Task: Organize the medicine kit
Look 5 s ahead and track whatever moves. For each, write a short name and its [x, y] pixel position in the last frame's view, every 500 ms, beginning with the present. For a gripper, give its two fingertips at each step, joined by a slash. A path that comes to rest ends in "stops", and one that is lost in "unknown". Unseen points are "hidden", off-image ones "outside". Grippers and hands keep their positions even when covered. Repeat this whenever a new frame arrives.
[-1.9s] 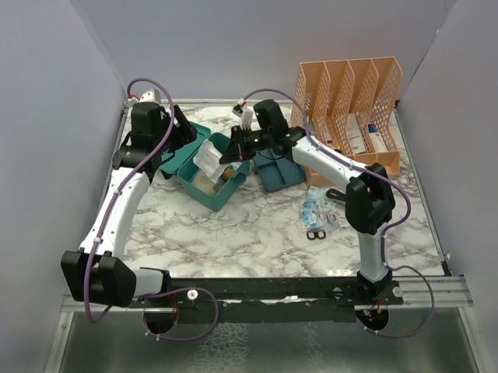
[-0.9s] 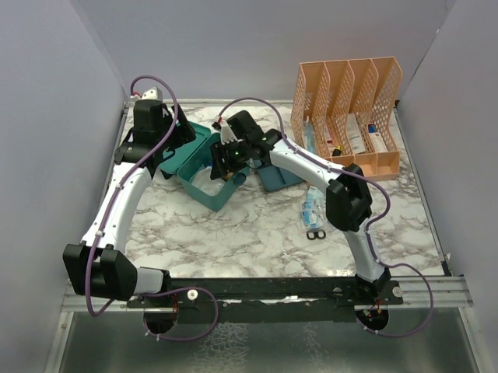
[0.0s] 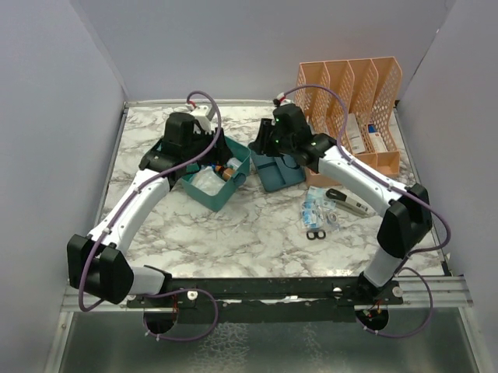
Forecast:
clear bag of blue and white wipes: [312, 214] [312, 214] [312, 214] [312, 214] [312, 214] [311, 215] [308, 213] [293, 182] [248, 166] [209, 159] [202, 174]
robot's left gripper: [216, 151]/[230, 153] [211, 178]/[223, 177] [208, 180]/[223, 178] [207, 182]/[221, 180] [203, 161]/[221, 160] [214, 144]/[232, 146] [213, 138]/[234, 141] [221, 139]/[244, 143] [205, 144]/[226, 140] [154, 121]/[182, 114] [151, 122]/[180, 115]
robot's right gripper: [252, 148]/[261, 149] [293, 180]/[304, 184] [301, 190]/[315, 195] [307, 196]/[319, 201] [320, 202]/[334, 206] [313, 205]/[323, 208] [313, 208]/[314, 208] [300, 176]/[301, 176] [264, 146]/[264, 145] [211, 148]/[211, 148] [203, 166]/[204, 166]

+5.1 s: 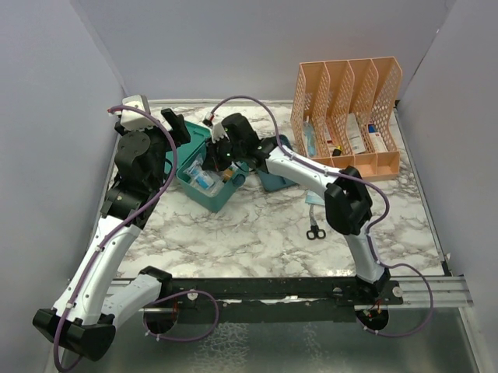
dark teal divided tray: [276, 162] [276, 162] [276, 162] [276, 162] [276, 162] [276, 162] [276, 162] [276, 162] [274, 164] [275, 178] [277, 188]
robot's left gripper: [151, 122]/[180, 115] [152, 123]/[180, 115] [153, 122]/[183, 116] [180, 138]/[210, 143] [187, 160]/[214, 172] [209, 181]/[226, 185] [215, 196]/[226, 196] [219, 202]/[229, 201] [197, 198]/[210, 194] [189, 196]/[204, 193] [185, 200]/[202, 197]
robot's right gripper: [202, 169]/[202, 168] [202, 178]/[204, 176] [197, 169]/[204, 165] [228, 160]/[237, 158] [271, 192]/[280, 189] [283, 195]/[293, 194] [275, 187]/[284, 187] [277, 180]/[286, 179] [274, 179]/[280, 177] [273, 198]/[277, 197] [284, 196]/[294, 196]

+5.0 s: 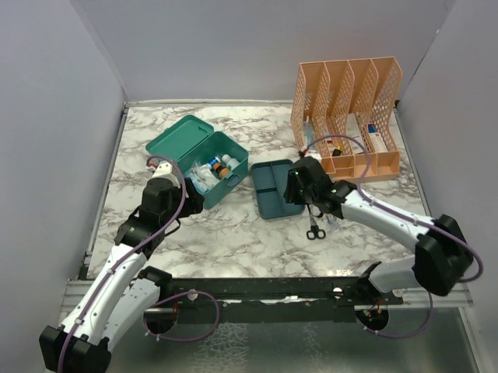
small tape roll in clear wrapper: [332, 219] [332, 219] [332, 219] [331, 219] [323, 218] [291, 203] [263, 177] stops
robot's right gripper: [286, 194]/[296, 195] [334, 206]/[341, 209] [334, 213]/[343, 218] [335, 217]/[339, 220] [324, 214]/[326, 215] [296, 198]/[298, 199] [266, 176]/[268, 177] [265, 175]/[268, 176] [264, 175]/[270, 177] [278, 177]/[285, 179] [316, 196]/[324, 198]

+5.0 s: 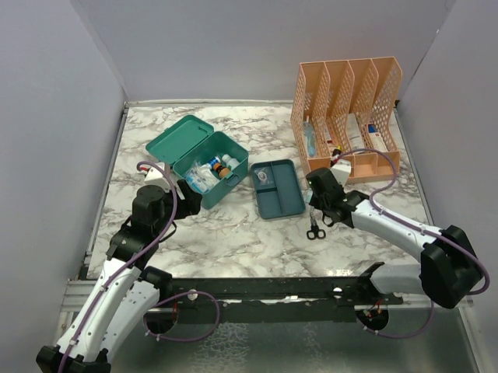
flat light blue bandage packet: [321, 198] [321, 198] [320, 197] [317, 196] [319, 193] [314, 191] [288, 189] [274, 191] [272, 202] [268, 205] [268, 205]
robot's right gripper: [317, 197]/[324, 199] [327, 204]/[333, 210] [317, 196]/[325, 207] [320, 199]/[321, 201] [323, 199]/[324, 200] [322, 190]/[322, 190] [293, 187]/[294, 187] [279, 189]/[279, 188] [276, 199]/[276, 199] [272, 202]/[273, 202] [270, 194]/[274, 193]

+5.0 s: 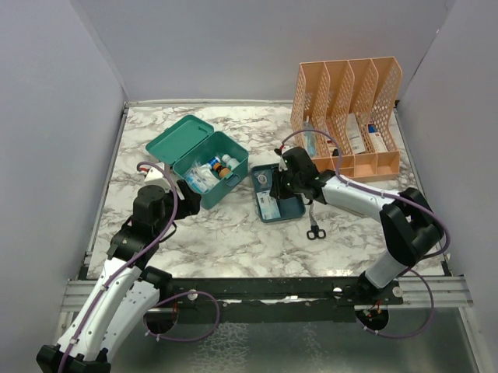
black-handled scissors: [314, 223] [314, 223] [314, 223] [314, 223] [314, 223] [314, 223] [314, 223] [311, 222] [312, 220] [308, 216] [295, 203]
robot's right gripper: [270, 194]/[274, 193] [263, 196]/[267, 195] [262, 197]/[267, 196] [284, 188]/[292, 189] [316, 209]/[325, 211] [308, 215]/[318, 215] [309, 216]/[317, 216] [308, 212]/[312, 212] [311, 210]/[314, 210] [308, 205]/[310, 205] [286, 186]/[289, 186]

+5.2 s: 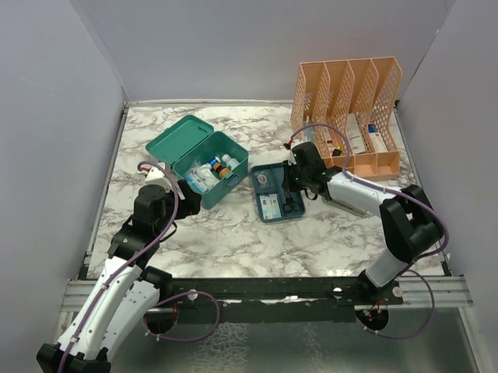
green medicine box with hinged lid: [199, 159] [199, 159] [199, 159] [199, 159] [199, 159] [197, 166] [194, 176] [194, 179] [194, 179] [196, 179] [204, 180]
dark teal divided tray: [278, 192] [278, 192] [278, 192] [278, 192] [278, 192] [278, 191] [279, 190] [280, 183] [280, 168] [281, 166] [281, 162]
white gauze packet: [203, 179] [203, 179] [203, 179] [203, 179] hidden hidden hidden hidden [216, 195] [218, 194] [226, 192]
clear bag of blue and white wipes: [198, 180] [198, 180] [198, 180] [198, 180] hidden hidden hidden hidden [212, 197] [215, 197] [224, 195]
small tape roll in clear wrapper: [262, 180] [262, 180] [262, 180] [262, 180] [262, 180] [262, 179] [263, 178] [265, 170] [267, 153] [268, 151] [268, 148]
flat light blue bandage packet: [270, 207] [270, 207] [270, 207] [270, 207] [270, 207] [271, 206] [273, 204] [274, 197] [273, 183] [274, 181] [273, 177]
black-handled scissors: [289, 197] [289, 197] [290, 198] [290, 198] [290, 198] [291, 197] [292, 195] [292, 189] [292, 177] [294, 175] [294, 172]
robot's left gripper: [180, 198]/[199, 195] [180, 198]/[199, 195] [178, 198]/[201, 194] [191, 186]/[209, 185] [198, 185]/[217, 185] [214, 190]/[228, 192] [232, 202]/[244, 204] [205, 188]/[226, 193] [184, 178]/[213, 176] [183, 186]/[206, 181] [205, 189]/[218, 187]
robot's right gripper: [284, 185]/[286, 184] [283, 189]/[287, 187] [279, 184]/[286, 182] [280, 191]/[285, 190] [274, 199]/[279, 198] [278, 197]/[280, 197] [280, 195]/[281, 195] [280, 188]/[281, 188] [280, 175]/[281, 175] [282, 173]/[283, 173] [277, 165]/[278, 165]

